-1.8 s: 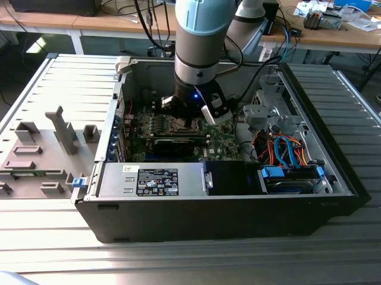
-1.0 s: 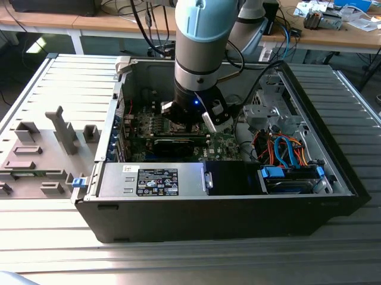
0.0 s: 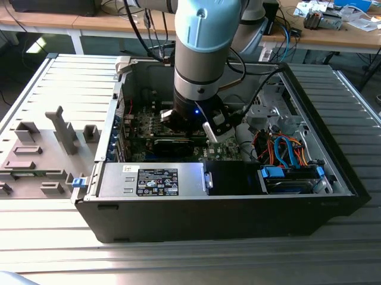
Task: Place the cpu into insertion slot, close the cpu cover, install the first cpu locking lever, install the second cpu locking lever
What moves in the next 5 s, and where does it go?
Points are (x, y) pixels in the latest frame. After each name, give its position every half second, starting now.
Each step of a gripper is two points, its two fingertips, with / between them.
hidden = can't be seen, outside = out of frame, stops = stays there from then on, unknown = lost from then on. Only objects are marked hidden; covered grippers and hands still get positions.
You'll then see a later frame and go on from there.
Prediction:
gripper: (189, 136)/(189, 136) (188, 131)/(188, 131) (182, 128)/(182, 128) (179, 128)/(178, 128) (177, 125)/(177, 125) (176, 127)/(176, 127) (175, 129)/(175, 129) (173, 131)/(173, 131) (172, 133)/(171, 133) (170, 133)/(169, 133) (168, 133)/(168, 133)

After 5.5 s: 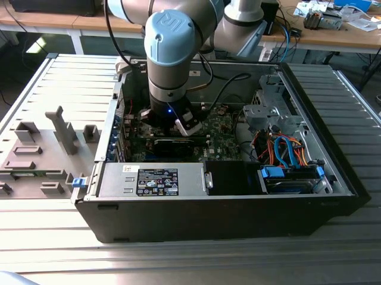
metal CPU socket cover: hidden hidden hidden hidden (170, 121) (172, 121) (174, 120) (177, 121) (180, 121) (182, 122) (183, 123)
gripper: (168, 131)/(168, 131) (168, 131)/(167, 131) (167, 131)/(167, 131) (167, 132)/(167, 132) (167, 132)/(167, 132) (169, 127)/(169, 127) (173, 126)/(173, 126) (177, 126)/(177, 126) (181, 126)/(181, 126) (183, 126)/(183, 126) (185, 126)/(185, 126)

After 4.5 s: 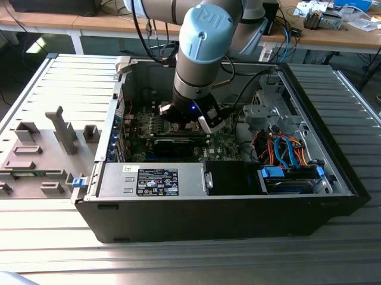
gripper: (183, 126)/(183, 126) (185, 126)/(185, 126) (192, 126)/(192, 126) (197, 126)/(197, 126) (197, 123)/(197, 123) (197, 123)/(197, 123) (197, 123)/(197, 123) (197, 120)/(197, 120) (195, 120)/(195, 120) (192, 121)/(192, 121) (190, 122)/(190, 122)

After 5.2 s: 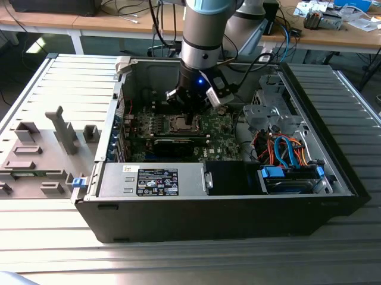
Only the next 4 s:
gripper: (189, 122)/(189, 123) (188, 123)/(187, 123) (186, 124)/(186, 124) (186, 124)/(185, 124) (185, 125)/(185, 125) (183, 125)/(183, 125) (181, 122)/(181, 122) (181, 120)/(181, 120) (181, 119)/(181, 119)

